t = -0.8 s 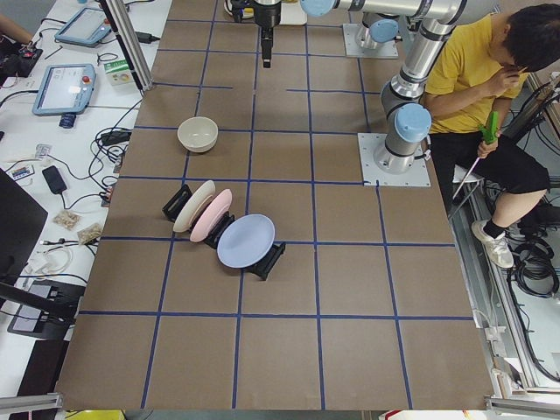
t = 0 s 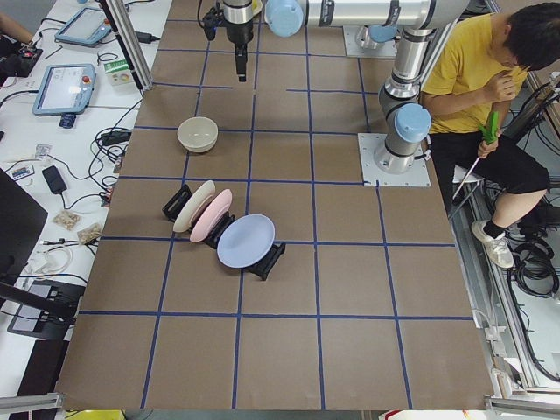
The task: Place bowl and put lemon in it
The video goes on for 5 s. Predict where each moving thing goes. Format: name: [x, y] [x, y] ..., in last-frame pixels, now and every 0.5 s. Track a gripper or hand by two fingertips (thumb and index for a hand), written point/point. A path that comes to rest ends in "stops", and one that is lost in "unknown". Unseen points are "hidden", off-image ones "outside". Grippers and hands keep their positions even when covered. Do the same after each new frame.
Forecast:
cream bowl: [198, 135] [198, 135] [198, 135] [198, 135] [198, 134] [196, 131] [206, 115] [220, 96] [233, 81] [243, 80] [248, 80]
green-handled reacher stick: [476, 161] [475, 164] [473, 163] [469, 160] [466, 160] [470, 173] [470, 172] [470, 168] stops
left gripper: [242, 81]/[242, 76] [212, 122]/[210, 117] [200, 143]/[197, 137] [198, 151]/[195, 145] [197, 157]/[194, 151] [197, 150]/[195, 146] [208, 132]/[206, 129] [221, 112]/[220, 109] [236, 96]/[235, 94] [246, 95]/[245, 92] [251, 95]/[250, 90]
hand on the left: [508, 73]/[516, 81] [510, 100]/[512, 110] [507, 111]/[505, 123] [499, 111]/[496, 126] [495, 111]/[490, 127] [503, 108]/[499, 124] [511, 107]/[506, 123] [519, 107]/[512, 122] [528, 110]/[519, 125] [530, 122]/[521, 136] [528, 122]/[522, 137]
hand on the right: [493, 140]/[480, 147] [492, 140]/[480, 146] [489, 139]/[477, 145] [484, 137]/[472, 143] [480, 134]/[469, 141] [486, 133]/[475, 139] [487, 134]/[476, 140] [487, 137]/[476, 140] [487, 141]/[476, 143] [487, 147]/[477, 148] [489, 147]/[479, 151]

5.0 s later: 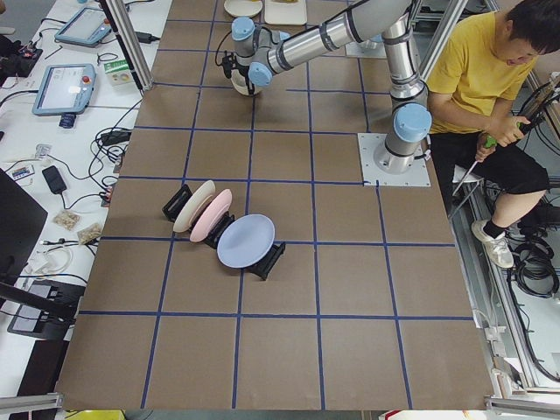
left gripper: [251, 95]/[250, 91] [246, 91]/[244, 86] [245, 85]/[243, 79] [251, 78]/[248, 71] [254, 73]/[252, 66] [257, 68]/[255, 61] [259, 64]/[259, 58] stops
hand on the left: [528, 122]/[522, 136] [522, 126]/[519, 140] [518, 128]/[517, 142] [517, 126]/[518, 140] [517, 126]/[518, 140] [517, 125]/[519, 139] [517, 125]/[518, 139] [516, 125]/[517, 141] [513, 124]/[513, 140] [504, 121]/[505, 136] [495, 119]/[497, 132]
hand on the right: [489, 147]/[479, 150] [488, 149]/[478, 152] [488, 149]/[477, 152] [488, 149]/[478, 150] [488, 149]/[478, 150] [488, 149]/[478, 150] [488, 149]/[478, 150] [488, 148]/[477, 150] [486, 148]/[476, 150] [482, 147]/[471, 149] [478, 146]/[467, 148]

